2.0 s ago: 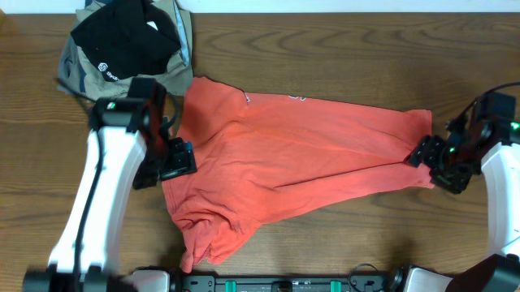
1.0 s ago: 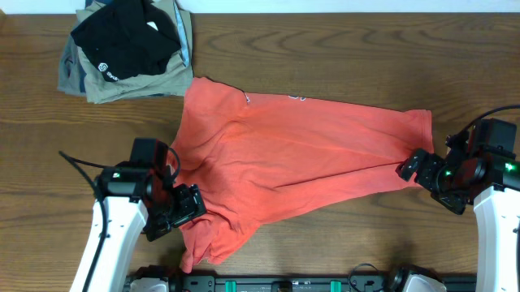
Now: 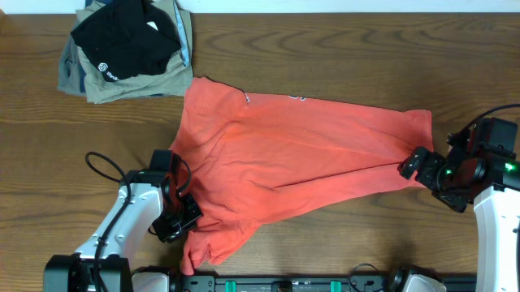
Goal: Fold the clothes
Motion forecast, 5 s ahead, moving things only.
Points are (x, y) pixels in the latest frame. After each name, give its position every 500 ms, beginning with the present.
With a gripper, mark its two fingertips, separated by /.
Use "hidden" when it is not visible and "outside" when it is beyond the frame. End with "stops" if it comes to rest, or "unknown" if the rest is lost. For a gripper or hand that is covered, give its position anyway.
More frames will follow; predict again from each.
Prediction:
robot's right gripper: (401, 167)/(435, 190) (419, 168)/(451, 197) (433, 192)/(449, 213) (425, 191)/(441, 212) (430, 188)/(435, 195) (419, 175)/(430, 190) (420, 171)/(434, 189) (421, 175)/(431, 187) (422, 181)/(426, 187) (424, 189)/(424, 189) (433, 188)/(433, 188)

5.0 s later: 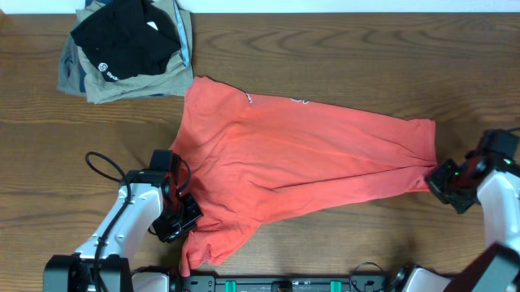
coral red t-shirt: (282, 163) (286, 167) (286, 167) (286, 167) (286, 167) (287, 169) (288, 171) (291, 169) (295, 161) (298, 152) (299, 149)
robot's left gripper: (192, 231)/(193, 230) (192, 231)/(193, 230) (192, 231)/(193, 230) (192, 231)/(193, 230) (192, 231)/(193, 230) (192, 231)/(193, 230) (189, 242)/(189, 242) (183, 216)/(184, 215) (179, 180)/(180, 179) (186, 147)/(187, 146) (192, 121)/(193, 121)
robot's right gripper: (433, 188)/(433, 188) (444, 190)/(444, 190) (440, 179)/(459, 201) (434, 183)/(452, 203) (427, 188)/(435, 197) (427, 200)/(427, 200) (430, 210)/(430, 210) (438, 209)/(438, 209) (437, 210)/(437, 210) (443, 206)/(443, 206) (445, 198)/(445, 198)

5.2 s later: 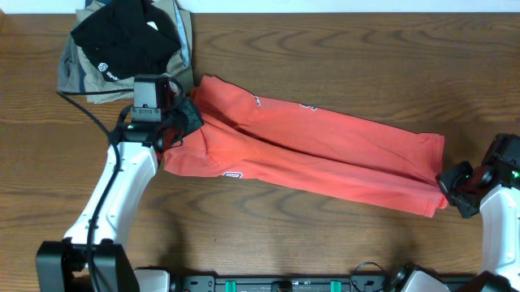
robot's left gripper: (194, 115)/(195, 114) (192, 119)/(193, 119) (194, 115)/(194, 114) (187, 115)/(202, 106) (189, 108)/(202, 102) (231, 138)/(232, 138) (207, 147)/(208, 147) (182, 151)/(183, 150) (162, 150)/(186, 136) (161, 154)/(188, 139) (161, 155)/(188, 139)
robot's right gripper: (447, 189)/(447, 189) (451, 173)/(451, 173) (453, 168)/(453, 168) (446, 150)/(460, 172) (436, 138)/(449, 152) (401, 157)/(401, 157) (400, 170)/(400, 170) (423, 167)/(423, 167) (444, 149)/(472, 179) (430, 160)/(451, 189) (414, 167)/(426, 183)

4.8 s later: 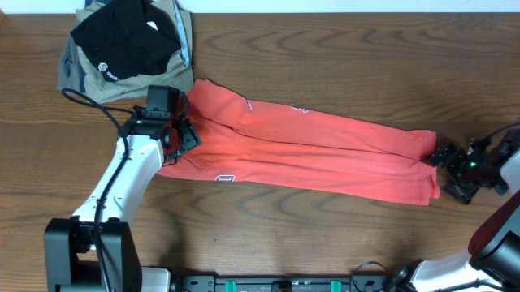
coral red t-shirt: (288, 148) (296, 151) (308, 154) (306, 152) (294, 152) (290, 152) stops
robot's right gripper: (423, 160)/(443, 187) (411, 178)/(411, 178) (438, 188)/(438, 188) (443, 159)/(443, 159) (394, 152)/(394, 152) (358, 158)/(358, 158) (337, 162)/(351, 165) (364, 146)/(398, 159) (371, 154)/(390, 164) (366, 164)/(377, 170) (370, 160)/(370, 160)

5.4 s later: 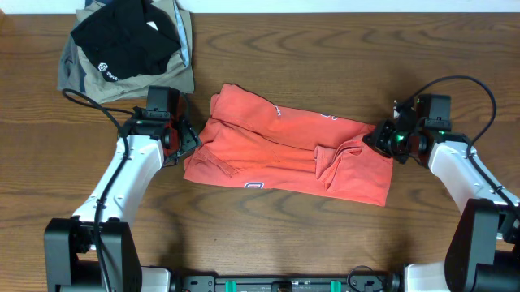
robot's right gripper: (365, 138)/(365, 138) (344, 122)/(347, 124) (341, 108)/(357, 118) (345, 145)/(346, 145) (339, 149)/(339, 149) (329, 151)/(330, 152) (371, 138)/(396, 153) (366, 172)/(370, 174) (363, 202)/(363, 202) (376, 157)/(408, 173) (378, 165)/(378, 165)

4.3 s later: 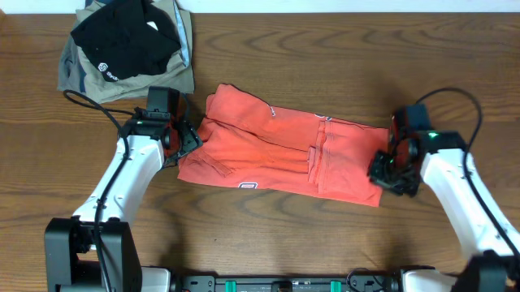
coral red t-shirt: (283, 152) (283, 152) (283, 152) (287, 152) (308, 157) stops
robot's left gripper: (163, 157)/(190, 141) (163, 157)/(190, 141) (163, 157)/(190, 141) (163, 157)/(190, 141) (163, 157)/(190, 141) (167, 156)/(194, 141) (189, 140)/(216, 131) (212, 142)/(235, 136) (226, 149)/(247, 144) (216, 148)/(233, 142) (207, 143)/(230, 136)
robot's right gripper: (372, 181)/(381, 186) (392, 163)/(392, 163) (365, 177)/(365, 177) (369, 185)/(369, 185) (410, 183)/(410, 183) (423, 116)/(446, 130) (437, 102)/(473, 127) stops

